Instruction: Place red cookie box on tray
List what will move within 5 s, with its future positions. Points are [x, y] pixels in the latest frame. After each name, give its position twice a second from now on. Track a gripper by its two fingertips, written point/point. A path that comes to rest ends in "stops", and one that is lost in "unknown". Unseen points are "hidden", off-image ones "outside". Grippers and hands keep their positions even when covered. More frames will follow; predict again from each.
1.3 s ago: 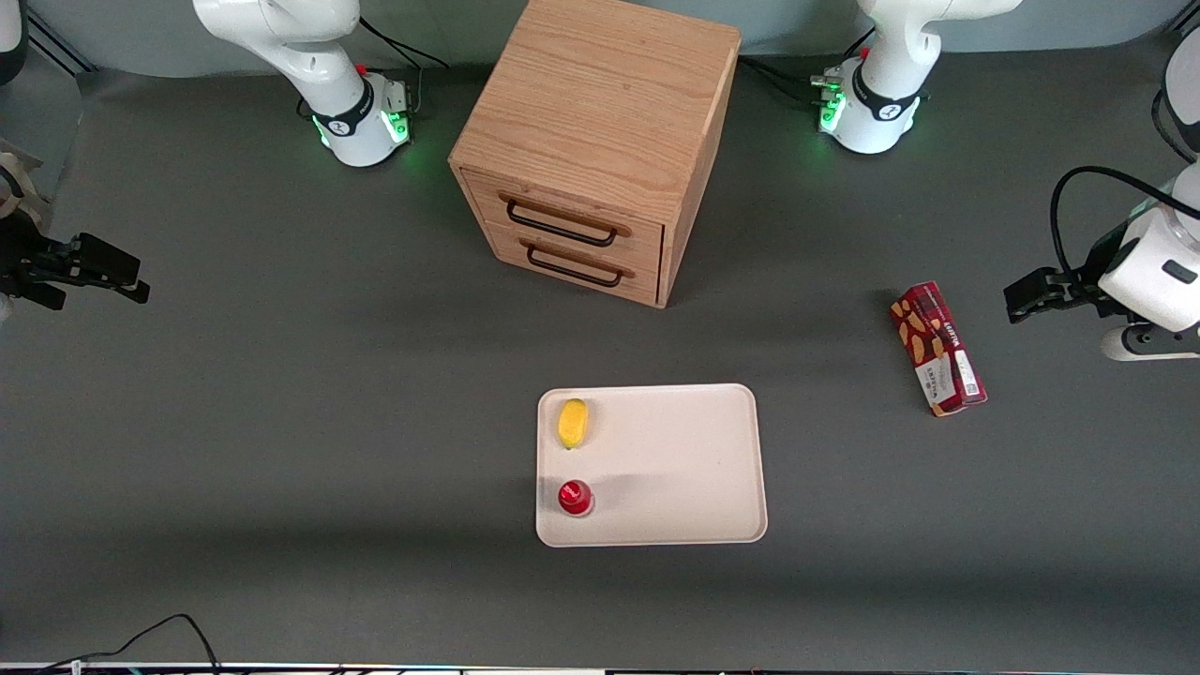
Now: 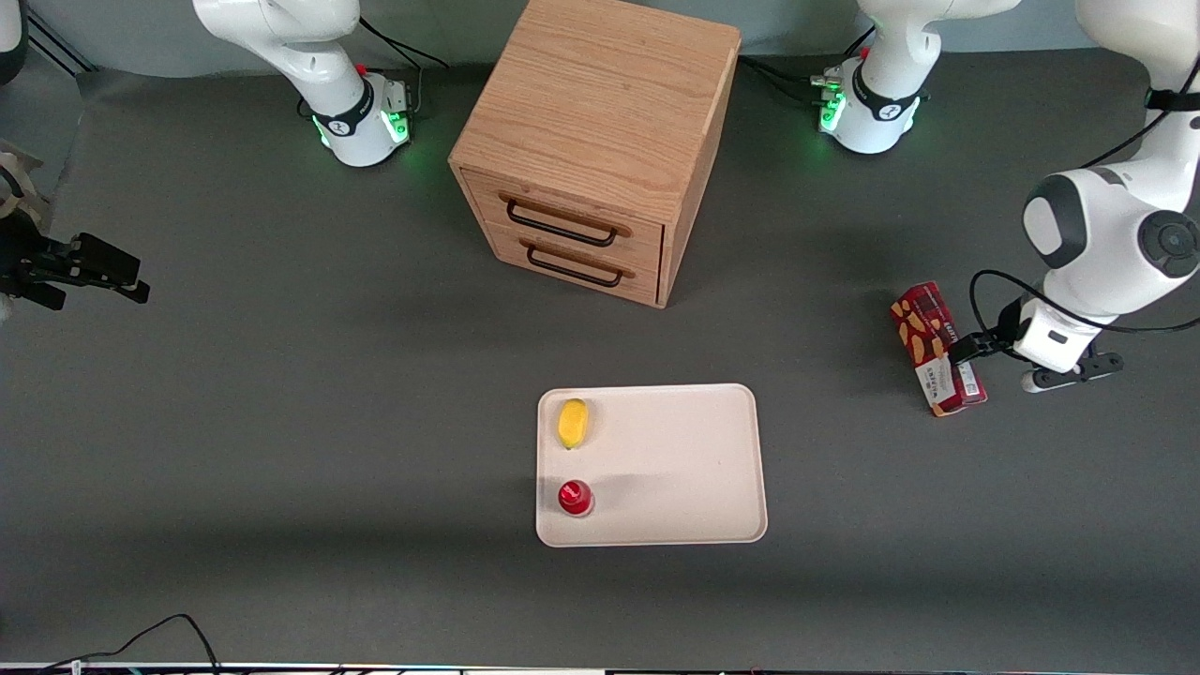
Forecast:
red cookie box: [937, 349] [937, 349] [942, 344] [1009, 298] [1016, 272] [862, 345] [755, 425] [727, 456] stops
gripper: [953, 362]/[1003, 349] [934, 364]/[974, 352] [946, 364]/[953, 362] [1021, 306]/[1028, 305] [1064, 283]/[1073, 282] [858, 360]/[865, 356] [755, 454]/[762, 451] [735, 472]/[741, 470] [725, 476]/[731, 474] [716, 480]/[753, 468] [751, 438]/[810, 415]

